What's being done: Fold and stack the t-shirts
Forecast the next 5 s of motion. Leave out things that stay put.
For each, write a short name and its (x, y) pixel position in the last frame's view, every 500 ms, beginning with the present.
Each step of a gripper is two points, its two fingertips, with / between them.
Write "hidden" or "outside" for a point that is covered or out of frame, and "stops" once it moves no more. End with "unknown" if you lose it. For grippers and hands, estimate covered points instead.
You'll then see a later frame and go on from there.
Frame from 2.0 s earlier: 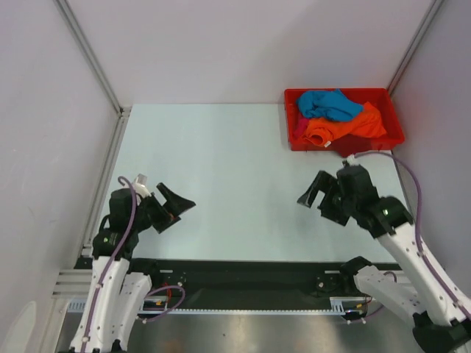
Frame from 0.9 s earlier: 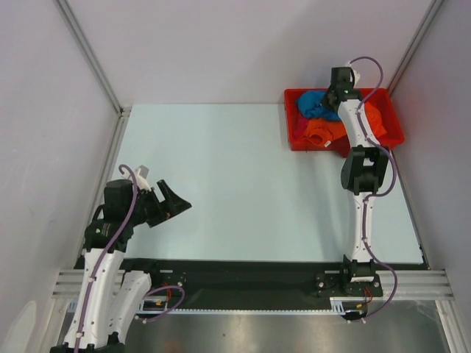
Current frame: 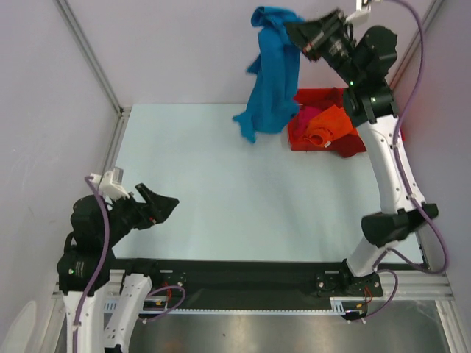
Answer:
blue t-shirt: (273, 79) (260, 184) (260, 185) (260, 185) (259, 184) (254, 188) (246, 203) (240, 197) (247, 192) stops
robot's left gripper: (159, 204)/(177, 198) (161, 219)/(178, 213) (192, 220)/(214, 215) (205, 217)/(225, 211) (217, 204)/(217, 204) (189, 150)/(189, 150) (130, 153)/(130, 153) (188, 108)/(188, 108) (168, 103)/(189, 95) (172, 211)/(189, 205) (164, 210)/(182, 203)
robot's right gripper: (282, 25)/(282, 25) (315, 170)/(336, 181) (284, 200)/(305, 204) (292, 187)/(313, 192) (299, 181)/(300, 181) (299, 176)/(299, 176) (320, 192)/(320, 192) (293, 148)/(294, 149) (285, 143)/(301, 146) (278, 224)/(293, 225) (228, 244)/(240, 241)

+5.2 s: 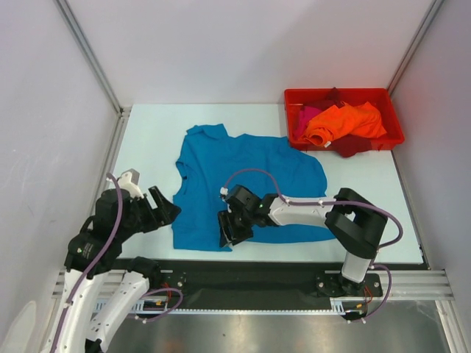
blue t-shirt: (248, 191) (248, 187) (252, 182) stops
robot's left gripper: (160, 214)/(179, 208) (157, 214)/(177, 207) (176, 217)/(191, 212) (195, 224)/(212, 217) (204, 219)/(207, 218) (190, 173)/(194, 172) (178, 178)/(186, 177) (194, 199)/(201, 197) (195, 194)/(202, 192) (198, 197)/(201, 196) (190, 189)/(190, 189)
robot's right gripper: (221, 246)/(232, 243) (220, 221)/(220, 221) (243, 172)/(253, 178) (277, 213)/(289, 216) (291, 220)/(303, 224) (290, 221)/(303, 226) (291, 221)/(303, 225) (292, 224)/(304, 228) (293, 223)/(305, 228) (293, 222)/(305, 227) (301, 226)/(314, 232)

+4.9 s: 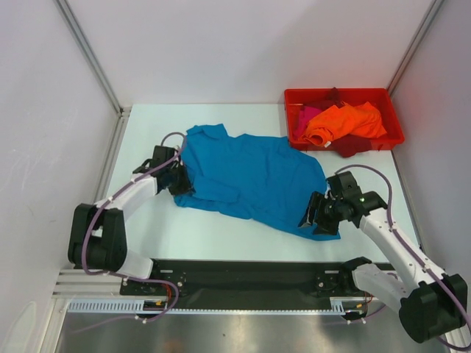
blue t-shirt: (254, 179) (248, 181) (246, 181) (246, 181) (246, 181) (246, 181) (246, 181) (244, 178) (228, 159) (191, 140) (178, 145)
robot's left gripper: (194, 191)/(194, 191) (153, 187)/(153, 187) (158, 186)/(158, 186) (164, 188)/(164, 188) (166, 191)/(166, 191) (166, 190)/(166, 190) (168, 190)/(168, 190) (167, 189)/(167, 189) (148, 151)/(148, 151) (65, 70)/(65, 70) outside
robot's right gripper: (299, 226)/(313, 232) (316, 221)/(329, 228) (303, 242)/(314, 248) (302, 240)/(310, 246) (304, 239)/(310, 243) (305, 238)/(313, 244) (304, 240)/(313, 246) (309, 243)/(309, 243) (316, 169)/(316, 169) (321, 118)/(321, 118) (330, 113)/(330, 113)

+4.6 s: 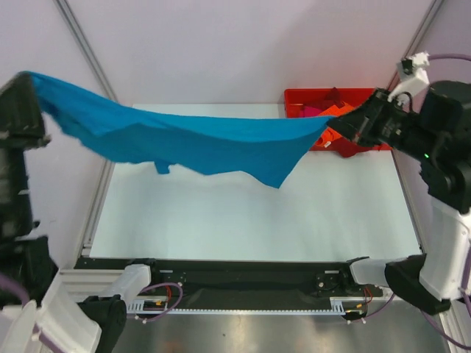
blue t-shirt: (179, 135) (177, 149) (182, 97) (184, 84) (196, 149) (202, 185) (147, 181) (135, 212) (190, 209) (204, 179) (202, 170)
robot's left gripper: (23, 68)/(23, 68) outside outside (51, 6)/(51, 6) (103, 177)/(103, 177) (110, 203)/(110, 203) (32, 140)/(32, 140) outside (134, 86)/(134, 86) (153, 103)/(153, 103) (154, 88)/(154, 88)
robot's right gripper: (330, 121)/(330, 121) (314, 98)/(314, 98) (299, 61)/(299, 61) (297, 83)/(297, 83) (279, 194)/(279, 194) (285, 228)/(285, 228) (286, 170)/(286, 170) (327, 149)/(327, 149) (278, 131)/(278, 131) (267, 120)/(267, 120) (273, 110)/(273, 110)

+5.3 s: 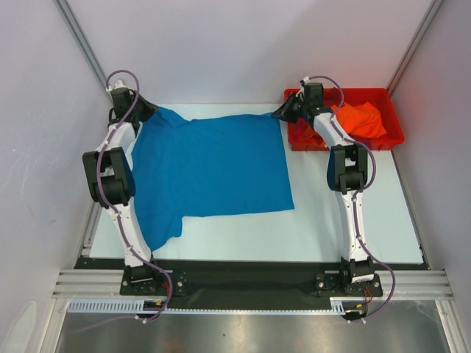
blue t-shirt: (202, 171) (201, 174) (201, 179) stops
robot's left gripper: (157, 107)/(157, 107) (140, 115)/(140, 115) (144, 145)/(144, 145) (142, 148)/(142, 148) (145, 165)/(145, 165) (137, 162)/(137, 162) (136, 163)/(136, 163) (138, 168)/(138, 168) (138, 168)/(138, 168) (139, 170)/(139, 170) (124, 182)/(135, 166)
robot's right gripper: (273, 116)/(273, 116) (281, 126)/(281, 126) (284, 131)/(284, 131) (282, 132)/(282, 132) (282, 137)/(282, 137) (283, 137)/(283, 137) (284, 144)/(284, 144) (282, 153)/(282, 153) (285, 149)/(289, 149) (258, 146)/(268, 147) (209, 142)/(217, 145)

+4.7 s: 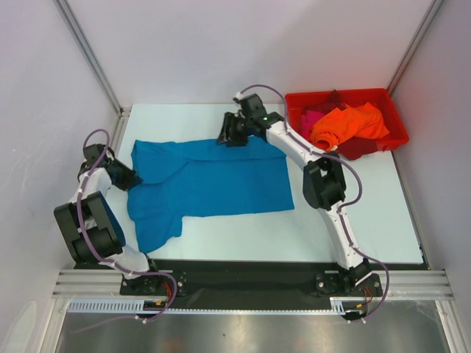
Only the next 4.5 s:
robot's left gripper: (141, 180)/(141, 180) (123, 168)/(132, 154) (125, 150)/(137, 136) (132, 149)/(139, 140) (137, 146)/(137, 146) (127, 145)/(135, 134) (123, 162)/(136, 148) (153, 194)/(163, 187) (160, 163)/(165, 162) (163, 169)/(171, 169)
robot's right gripper: (219, 143)/(228, 145) (217, 140)/(225, 144) (243, 136)/(251, 139) (253, 136)/(261, 140) (254, 137)/(262, 140) (255, 139)/(262, 143) (255, 150)/(264, 153) (259, 185)/(269, 185) (260, 188)/(270, 188) (262, 189)/(272, 189)

